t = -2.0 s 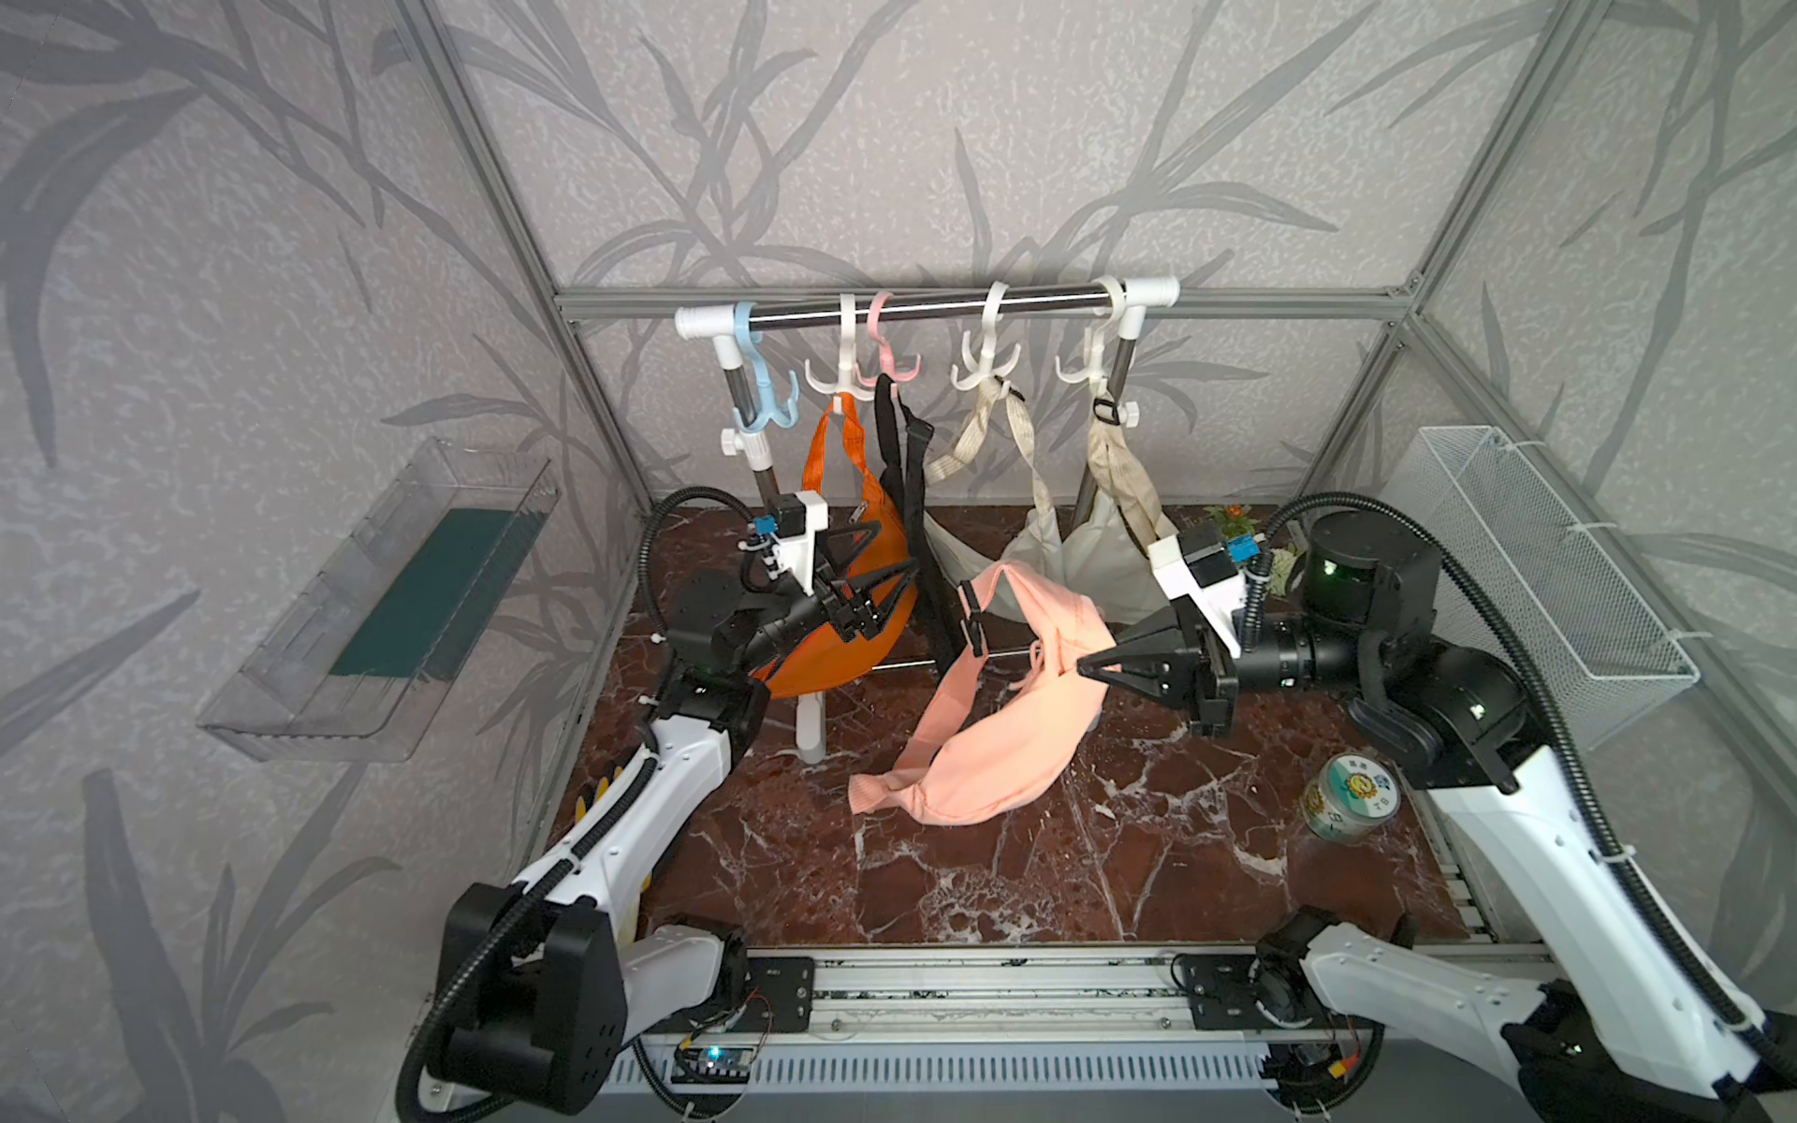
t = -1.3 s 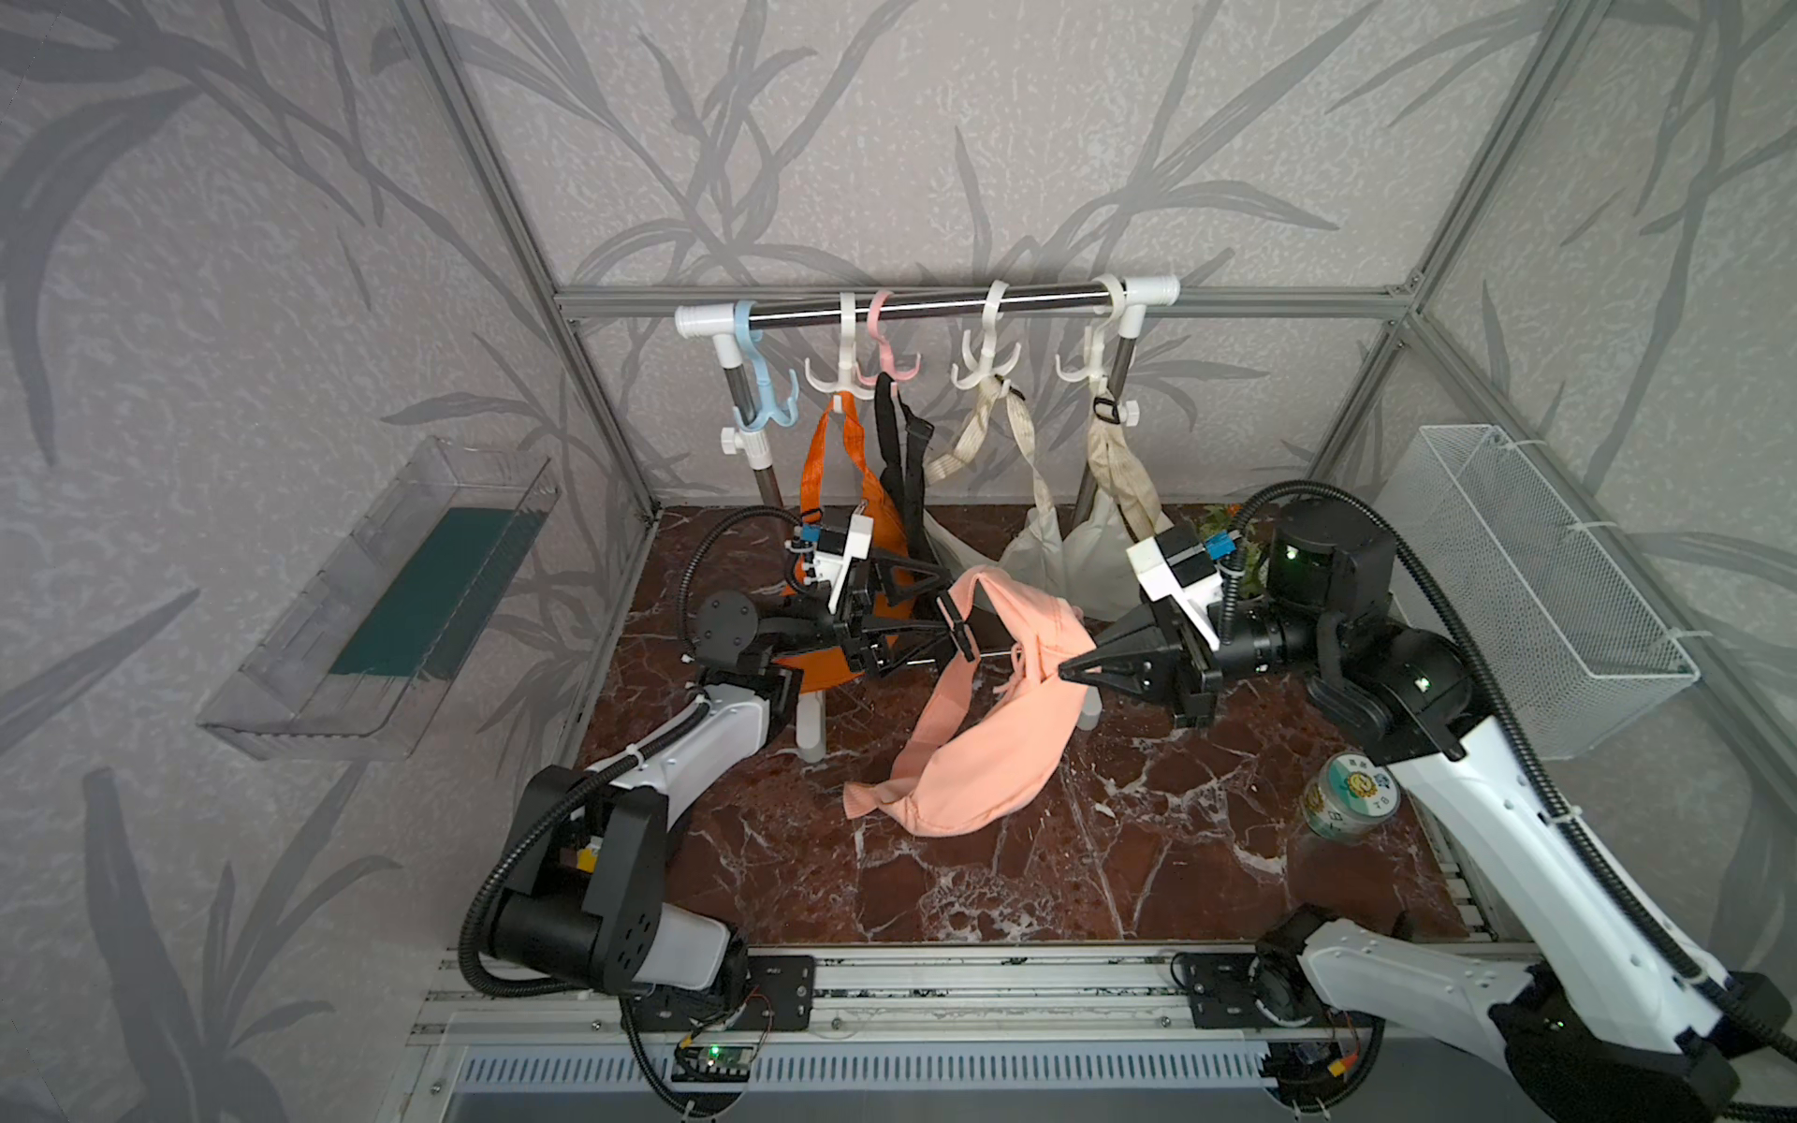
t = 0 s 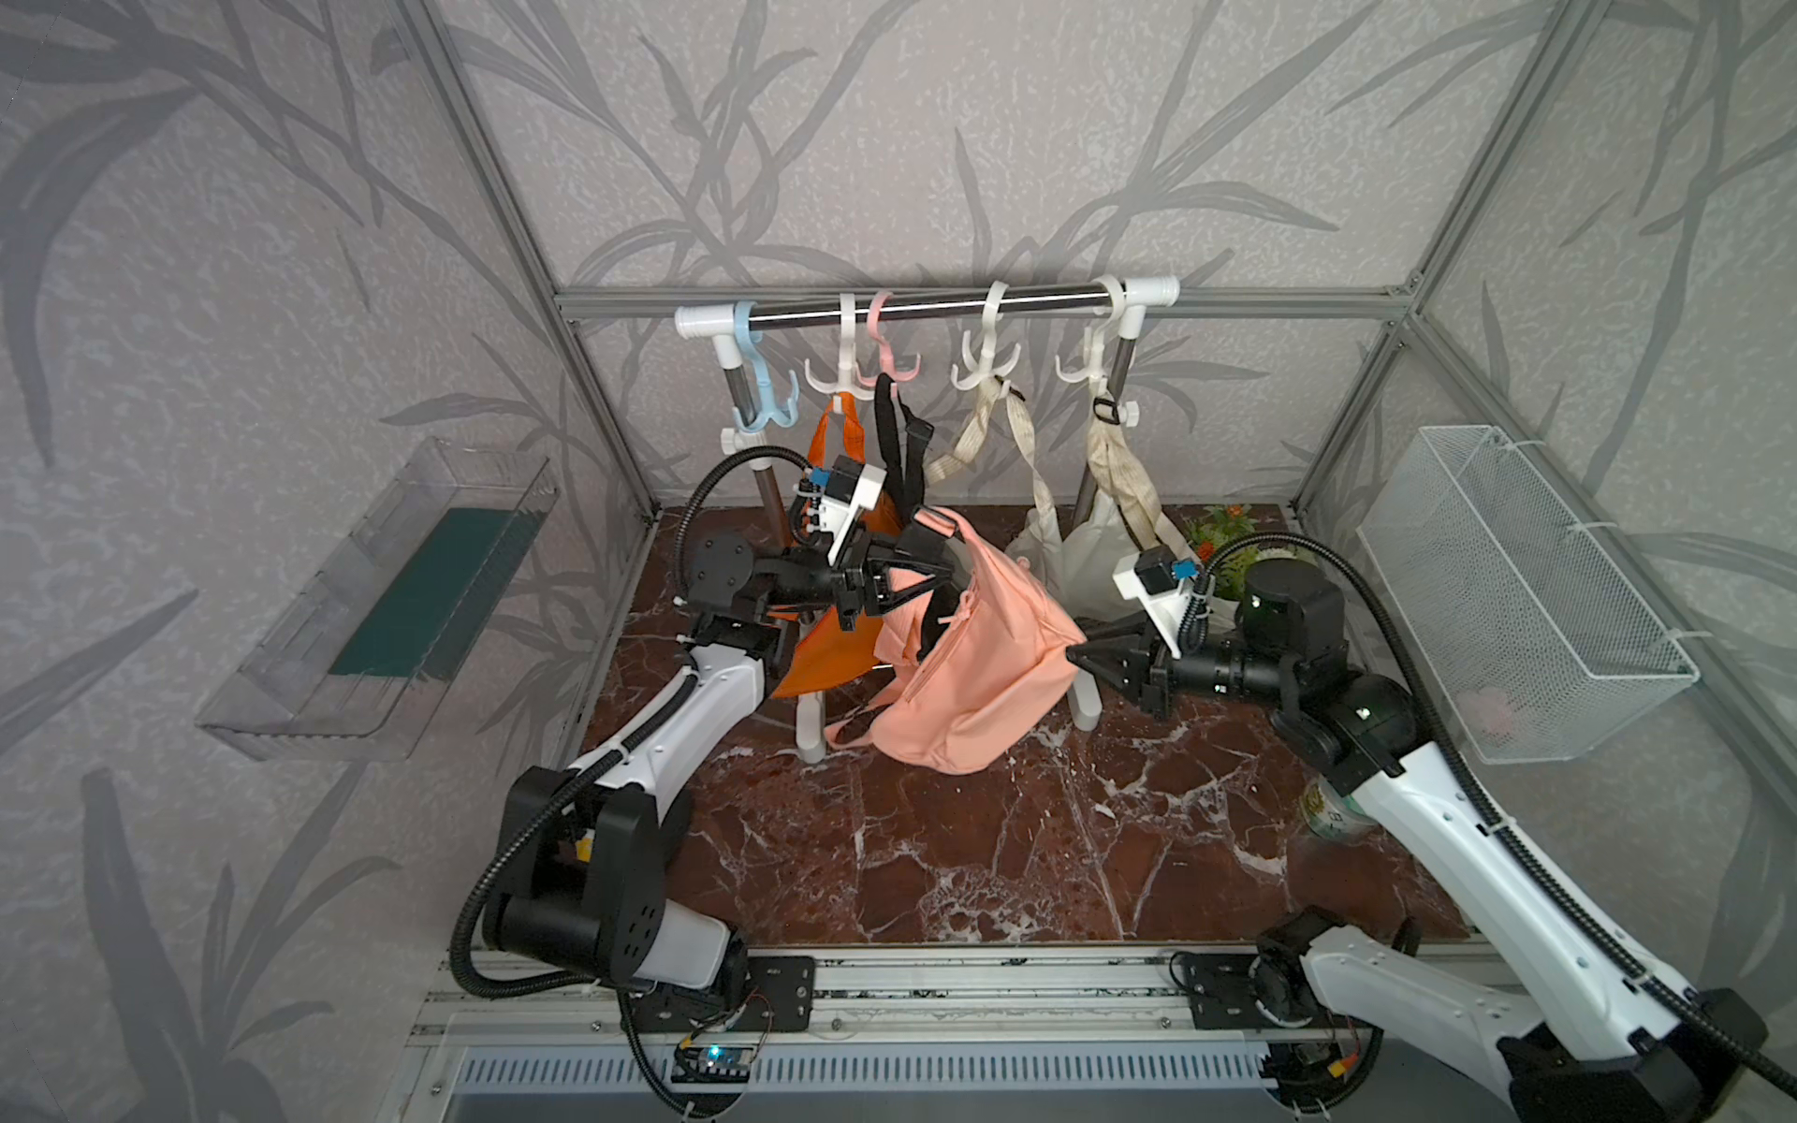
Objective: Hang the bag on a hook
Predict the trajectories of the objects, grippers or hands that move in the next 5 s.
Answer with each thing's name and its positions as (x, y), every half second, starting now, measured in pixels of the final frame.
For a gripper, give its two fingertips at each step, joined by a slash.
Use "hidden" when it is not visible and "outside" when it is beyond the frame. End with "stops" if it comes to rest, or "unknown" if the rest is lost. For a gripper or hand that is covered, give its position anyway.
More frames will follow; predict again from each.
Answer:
pink sling bag: (969, 657) (916, 645) (918, 655) (917, 646) (915, 633) (964, 591) (993, 587) (1003, 586) (988, 590) (960, 590) (960, 670)
robot's left gripper: (948, 567)/(948, 570) (937, 533)/(938, 534) (939, 563)/(940, 564) (944, 555)/(944, 557) (946, 545)/(944, 549) (934, 525)/(930, 533) (921, 478)/(925, 493) (903, 573)/(932, 606) (917, 597)/(960, 641) (910, 601)/(912, 602) (856, 582)/(858, 583)
robot's right gripper: (1068, 654)/(1073, 643) (1044, 676)/(1077, 633) (981, 618)/(1013, 572) (919, 581)/(938, 542) (942, 535)/(943, 533) (1007, 486)/(1009, 484) (1036, 462)/(1039, 460) (1040, 472)/(1043, 470) (1029, 481)/(1031, 479) (1027, 486)/(1029, 484) (1026, 597)/(1029, 594)

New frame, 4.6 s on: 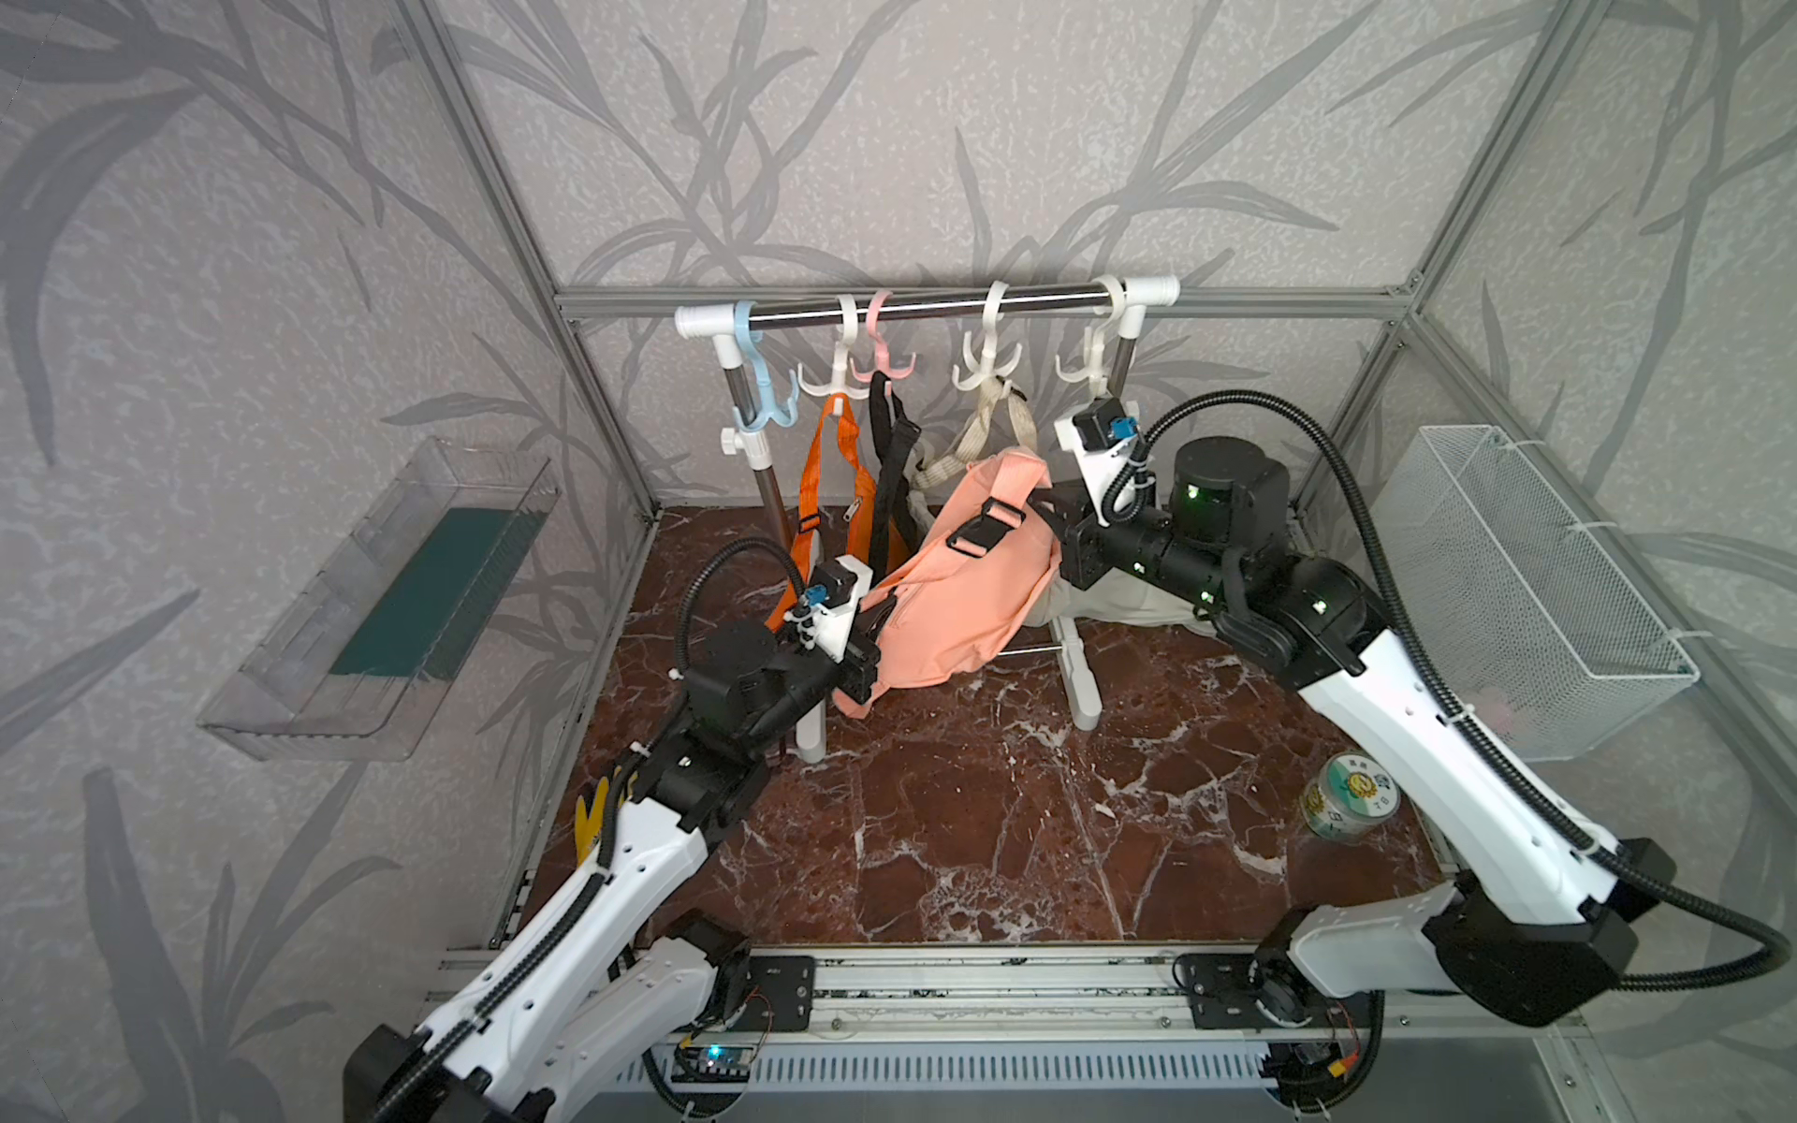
pink sling bag: (955, 590) (962, 690) (824, 769) (803, 780) (827, 757) (855, 653) (848, 618) (836, 604) stops
robot's left gripper: (894, 599)/(895, 600) (858, 587)/(860, 588) (860, 584)/(862, 585) (849, 591)/(851, 592) (816, 585)/(818, 586) (750, 505)/(752, 505) (752, 451)/(754, 451) (773, 415)/(774, 415) (775, 404)/(776, 404) (771, 425)/(772, 425) (753, 451)/(791, 446)
robot's right gripper: (1026, 497)/(1029, 495) (1016, 618)/(1038, 602) (930, 680)/(953, 617) (860, 691)/(871, 631) (843, 634)/(846, 630) (834, 494)/(838, 489) (823, 451)/(828, 447) (819, 430)/(824, 427) (818, 428)/(822, 425) (810, 440)/(814, 438) (803, 461)/(829, 447)

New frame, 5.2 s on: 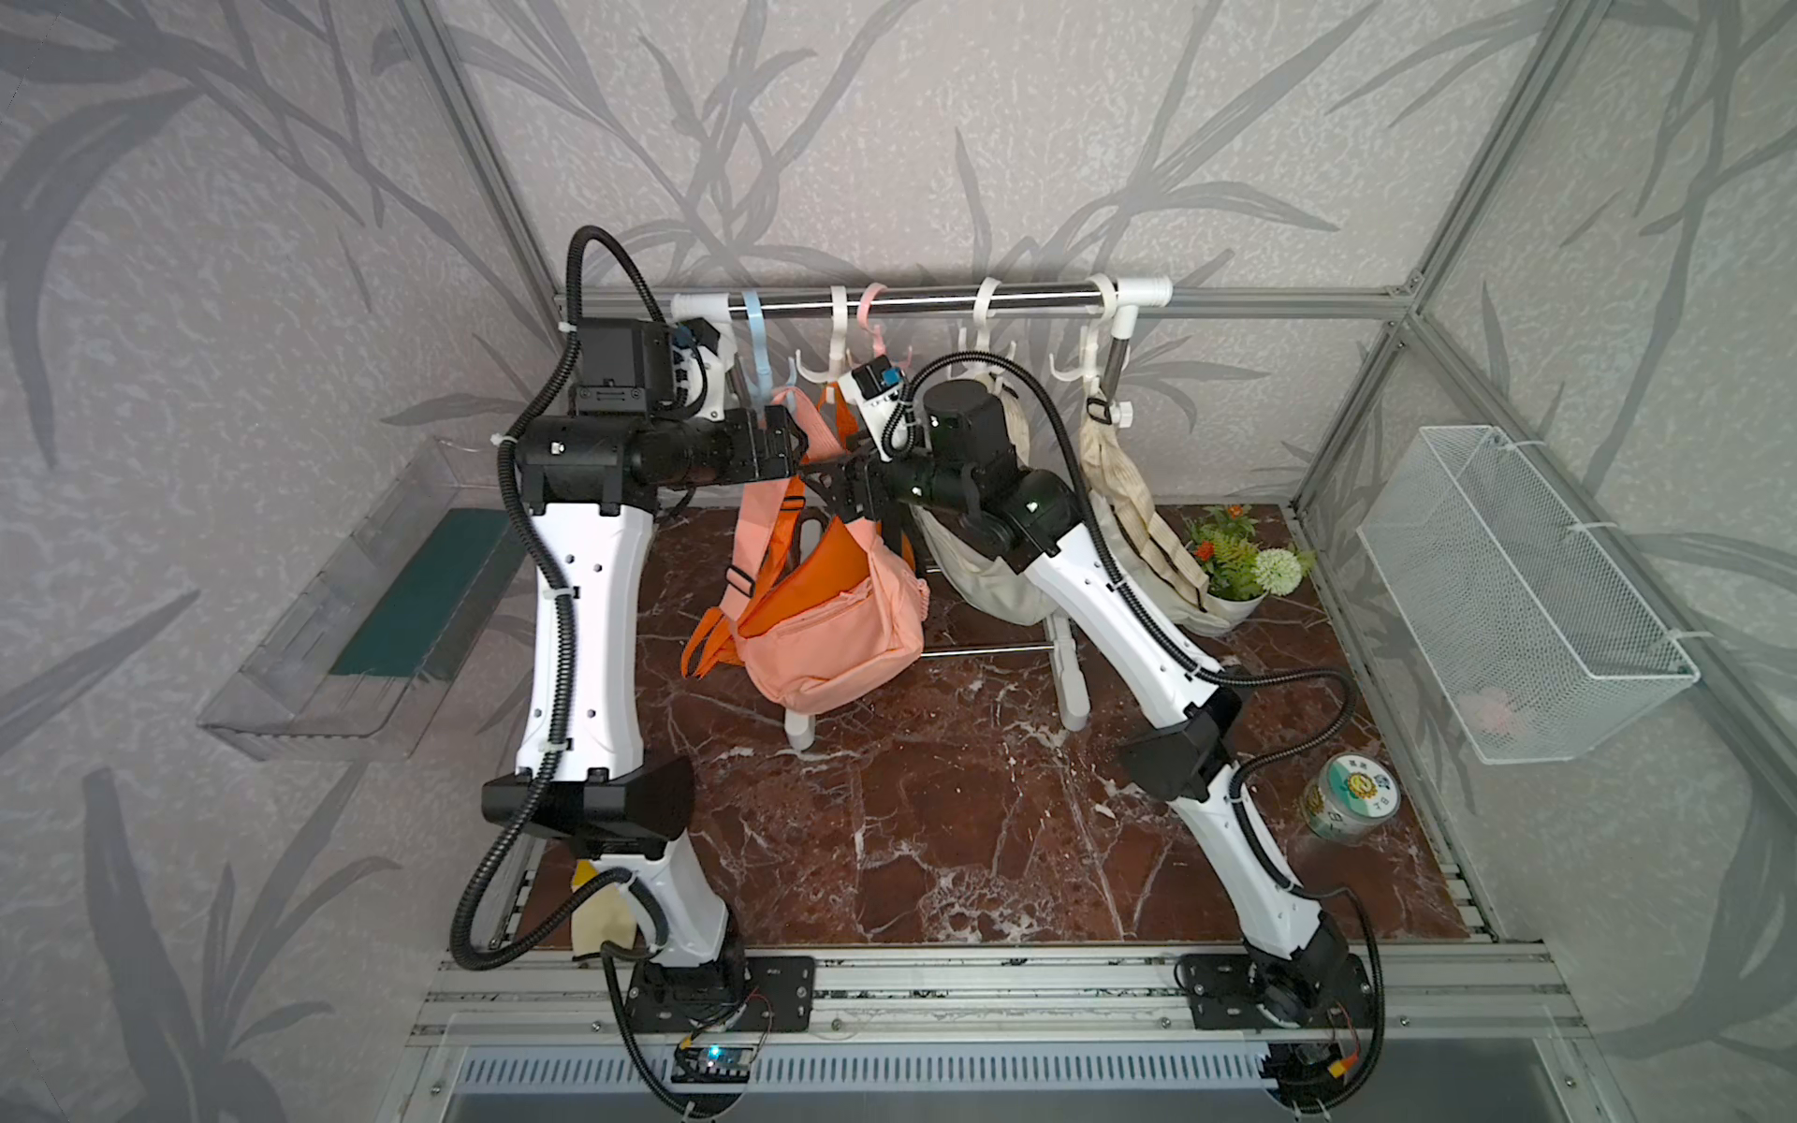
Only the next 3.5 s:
robot's left gripper: (730, 450)/(805, 441) (678, 489)/(768, 497) (694, 622)/(773, 619) (714, 690)/(782, 680) (710, 669)/(779, 663) (684, 674)/(753, 657) stops
robot's right gripper: (800, 470)/(845, 441) (893, 522)/(951, 466) (1117, 631)/(1188, 611) (1164, 670)/(1235, 664) stops

